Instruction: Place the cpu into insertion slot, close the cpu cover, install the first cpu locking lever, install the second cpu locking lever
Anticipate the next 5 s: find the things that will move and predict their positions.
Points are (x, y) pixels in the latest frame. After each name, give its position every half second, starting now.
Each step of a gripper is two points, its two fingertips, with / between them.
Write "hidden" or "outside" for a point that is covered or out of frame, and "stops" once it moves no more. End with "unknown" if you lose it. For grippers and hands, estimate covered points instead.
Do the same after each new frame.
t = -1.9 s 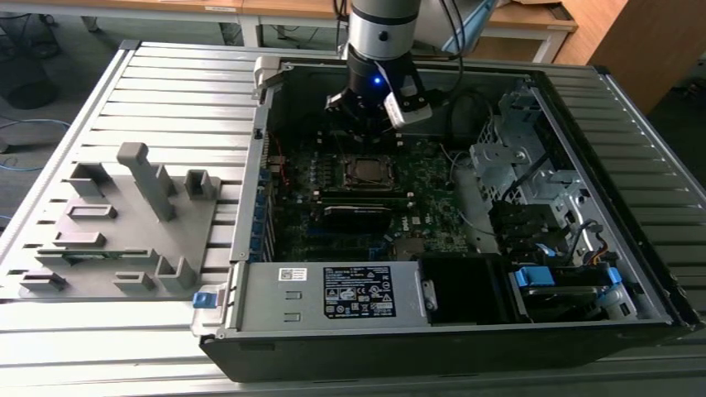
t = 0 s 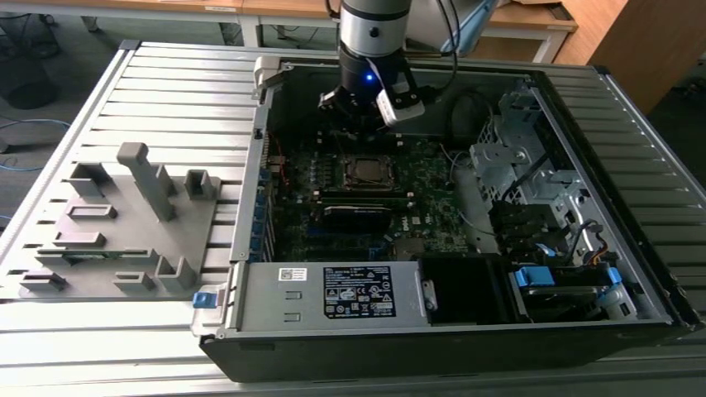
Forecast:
gripper: (364, 150)/(364, 150) (358, 150)/(357, 150) (355, 150)/(354, 150) (355, 148)/(354, 148) (355, 148)/(354, 148) (353, 148)/(353, 148) (350, 148)/(349, 148) (347, 148)/(347, 148) stops

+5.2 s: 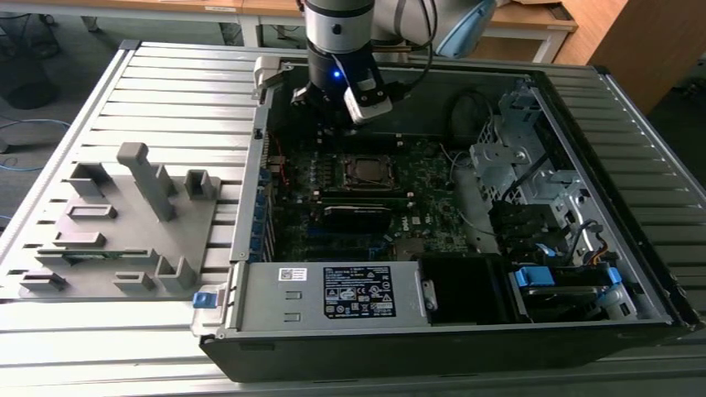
gripper: (342, 146)/(341, 146) (342, 145)/(341, 145) (340, 145)/(340, 145) (339, 145)/(338, 145) (339, 141)/(338, 141) (337, 141)/(337, 141) (333, 141)/(332, 141) (332, 138)/(331, 138) stops

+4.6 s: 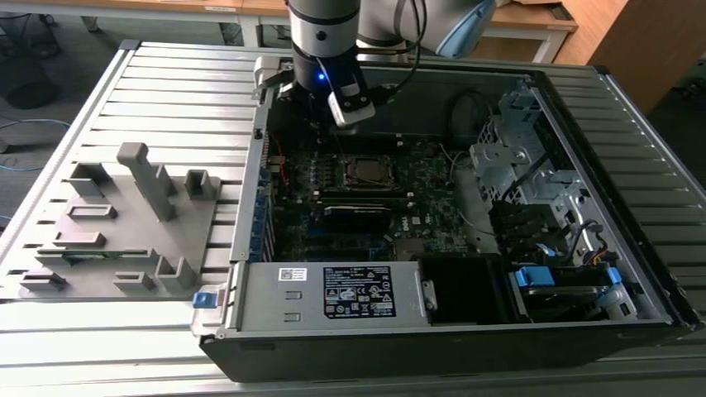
metal cpu locking lever: (339, 144) (339, 144) (339, 144) (339, 144) (339, 144) (340, 143) (343, 143) (352, 144) (361, 146) stops
gripper: (328, 138)/(328, 138) (328, 135)/(327, 135) (327, 133)/(327, 133) (327, 132)/(327, 132) (327, 131)/(327, 131) (331, 131)/(330, 131) (336, 131)/(336, 131) (343, 131)/(343, 131) (349, 131)/(349, 131) stops

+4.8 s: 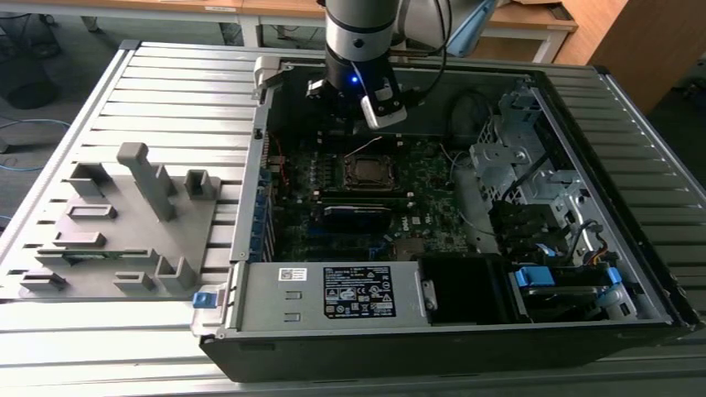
gripper: (351, 131)/(351, 131) (351, 133)/(351, 133) (351, 133)/(351, 133) (353, 133)/(352, 133) (353, 133)/(352, 133) (356, 133)/(356, 133) (360, 133)/(360, 133) stops

